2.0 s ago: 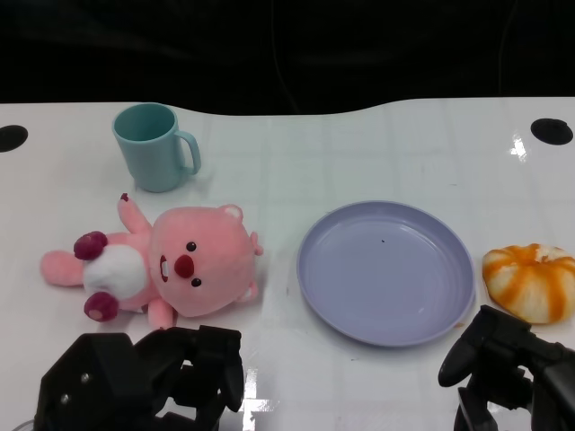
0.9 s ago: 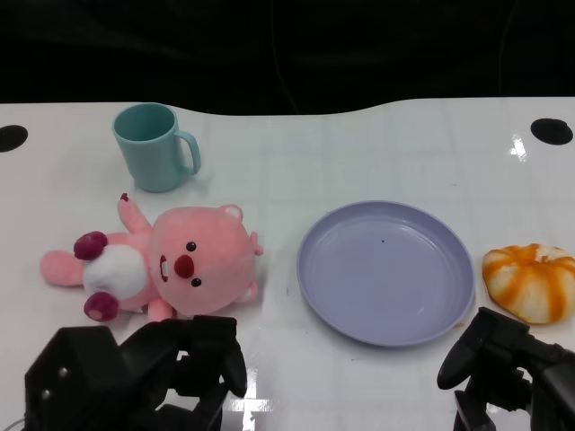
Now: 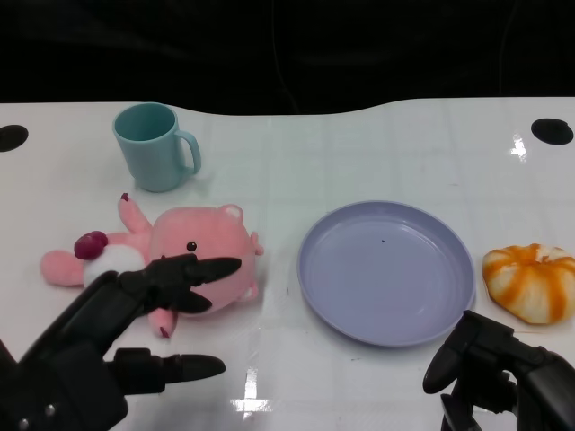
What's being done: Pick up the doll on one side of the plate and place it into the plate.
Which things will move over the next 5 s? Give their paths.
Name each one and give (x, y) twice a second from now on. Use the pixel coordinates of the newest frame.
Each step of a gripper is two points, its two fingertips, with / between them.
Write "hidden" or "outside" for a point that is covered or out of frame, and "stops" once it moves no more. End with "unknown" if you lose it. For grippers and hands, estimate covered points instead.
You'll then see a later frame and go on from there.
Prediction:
pink plush doll: (164, 264) (164, 264) (164, 264) (164, 264) (164, 264) (166, 259) (167, 259) (167, 260) (167, 261) (182, 242) (230, 210)
left gripper: (224, 366)/(240, 263) (184, 329)/(207, 210) (168, 317)/(187, 215) (152, 306)/(167, 220) (137, 295)/(146, 224) (140, 293)/(148, 234) (142, 295)/(149, 240) (142, 299)/(148, 244) (139, 301)/(147, 244) (153, 282)/(161, 219) (201, 250)/(204, 184)

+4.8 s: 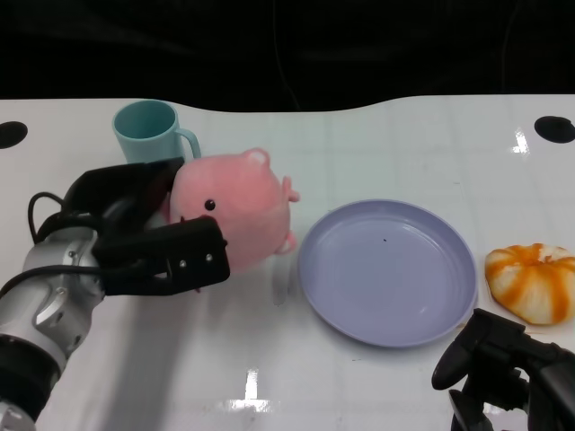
pink plush doll: (191, 223) (287, 192) (365, 201) (378, 210) (376, 228) (374, 247) (374, 254) stops
left gripper: (162, 262)/(167, 198) (261, 231)/(259, 164) (338, 242)/(338, 173) (353, 248)/(354, 176) (347, 258)/(360, 163) (340, 267)/(365, 151) (315, 278)/(345, 180) (277, 290)/(309, 239) (242, 316)/(273, 310) (229, 344)/(251, 345) (223, 359)/(236, 357)

